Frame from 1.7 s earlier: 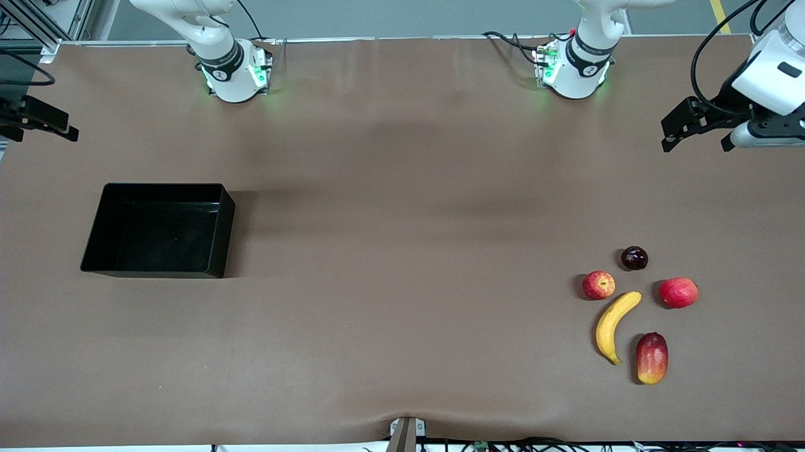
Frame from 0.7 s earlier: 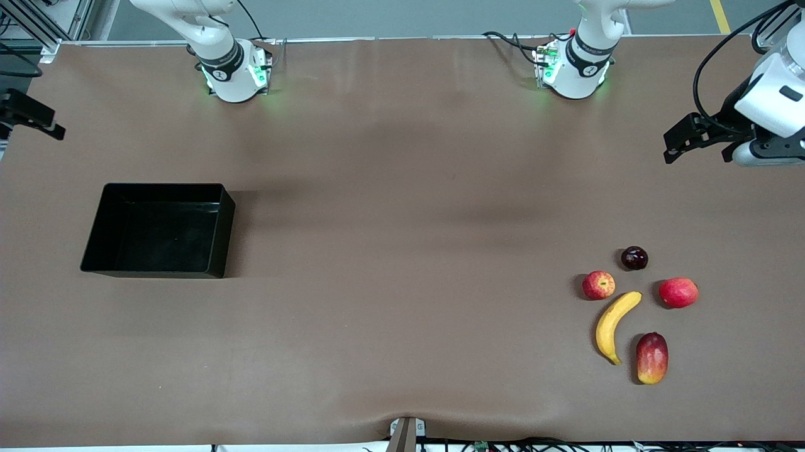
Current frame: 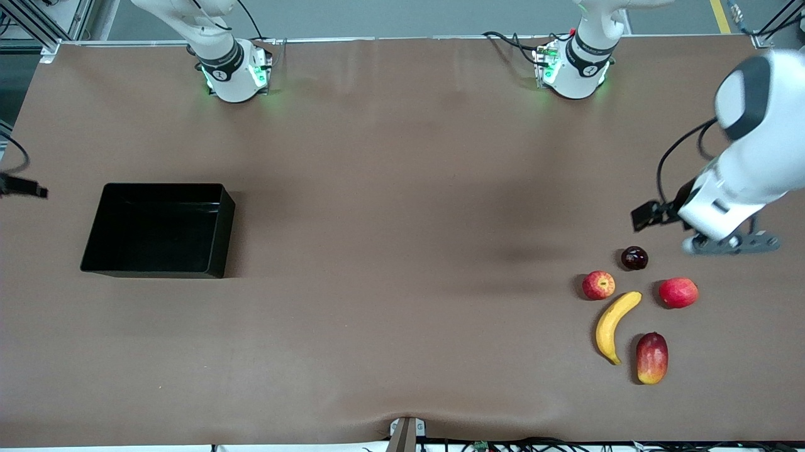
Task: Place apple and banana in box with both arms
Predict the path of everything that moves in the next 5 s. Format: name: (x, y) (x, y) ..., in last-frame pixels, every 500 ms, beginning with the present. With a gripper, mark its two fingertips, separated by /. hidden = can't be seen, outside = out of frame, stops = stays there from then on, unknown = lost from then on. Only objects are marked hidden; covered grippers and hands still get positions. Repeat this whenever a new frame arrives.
black box: (159, 231) (159, 231) (159, 231) (160, 225) (174, 227) (267, 234) (365, 242) (407, 244) stops
red-yellow apple: (599, 285) (599, 285) (599, 285) (599, 285) (599, 285) (604, 276) (610, 266) (576, 253) (514, 236) (463, 233) (442, 233)
robot's left gripper: (636, 228)/(682, 226) (609, 276)/(649, 275) (594, 294)/(629, 293) (586, 292)/(620, 291) (589, 292)/(612, 291) (600, 288)/(625, 287) (601, 273)/(627, 271) (566, 262)/(593, 260) (502, 242)/(528, 238) (443, 235)/(468, 233) (425, 242)/(448, 241)
robot's right gripper: (1, 193)/(43, 194) (50, 219)/(87, 218) (91, 222)/(102, 221) (100, 222)/(102, 222) (107, 219)/(109, 219) (198, 231)/(200, 232) (303, 226)/(305, 226) (350, 230)/(352, 230) (330, 237)/(351, 240) (234, 241)/(274, 251) (124, 211)/(164, 233)

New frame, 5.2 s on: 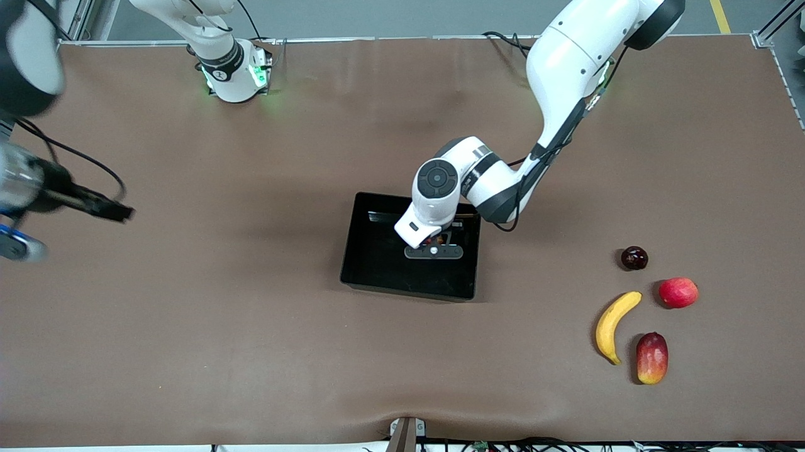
yellow banana: (615, 325) (615, 325) (615, 325) (615, 325) (615, 325) (615, 325) (615, 325) (612, 324) (609, 321) (559, 307) (470, 270)
robot's left gripper: (419, 236)/(442, 236) (422, 234)/(445, 234) (419, 236)/(452, 234) (467, 258)/(506, 255) (547, 281)/(588, 286) (578, 300)/(615, 315) (591, 311)/(626, 328) (591, 315)/(611, 325) (595, 315)/(609, 322) (545, 300)/(560, 305) (452, 268)/(467, 271)
robot's right gripper: (85, 193)/(129, 213) outside/(14, 149) outside/(33, 138) outside/(51, 132) (6, 129)/(58, 134) (7, 131)/(60, 132) stops

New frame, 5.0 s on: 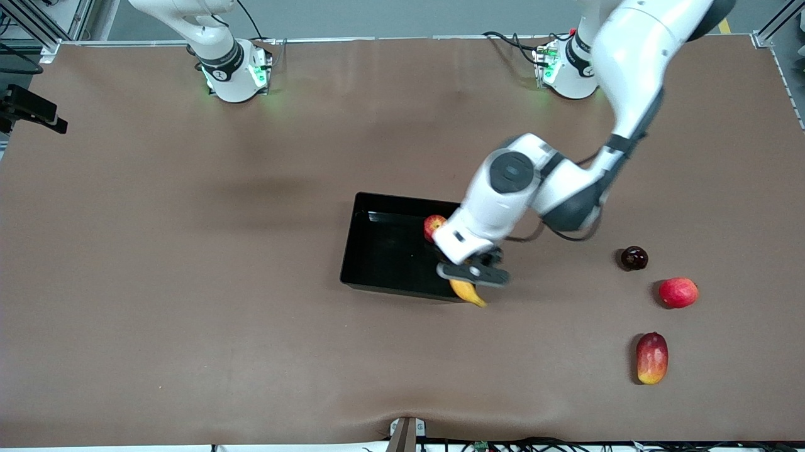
yellow banana: (469, 270) (421, 241) (404, 244) (397, 246) stops
robot's left gripper: (452, 268)/(467, 270) (402, 242)/(416, 244) (387, 246)/(401, 247) (380, 247)/(393, 249) (384, 249)/(396, 251) (381, 251)/(400, 255) (389, 254)/(427, 259) (462, 254)/(509, 254) (569, 263)/(619, 256) (626, 240)/(680, 235) (655, 212)/(710, 207)

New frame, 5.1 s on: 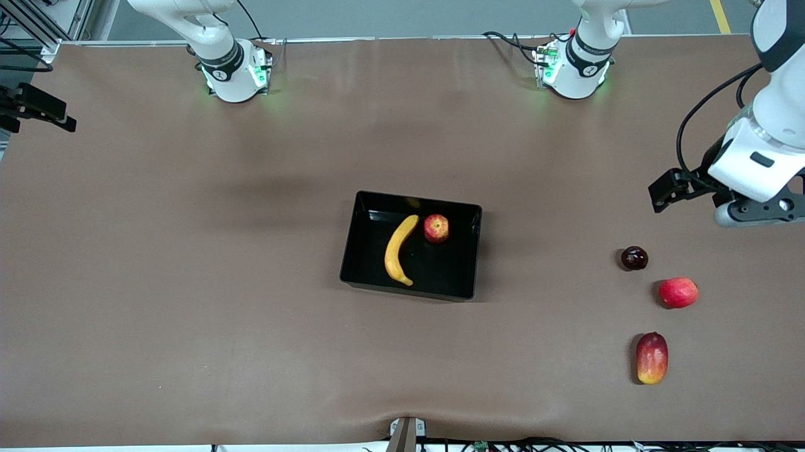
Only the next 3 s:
robot's left gripper: (656, 209)/(711, 204) (653, 171)/(707, 168) (654, 151)/(709, 151) (653, 151)/(706, 152) (658, 155)/(713, 155) (665, 155)/(720, 153) (665, 156)/(719, 151)

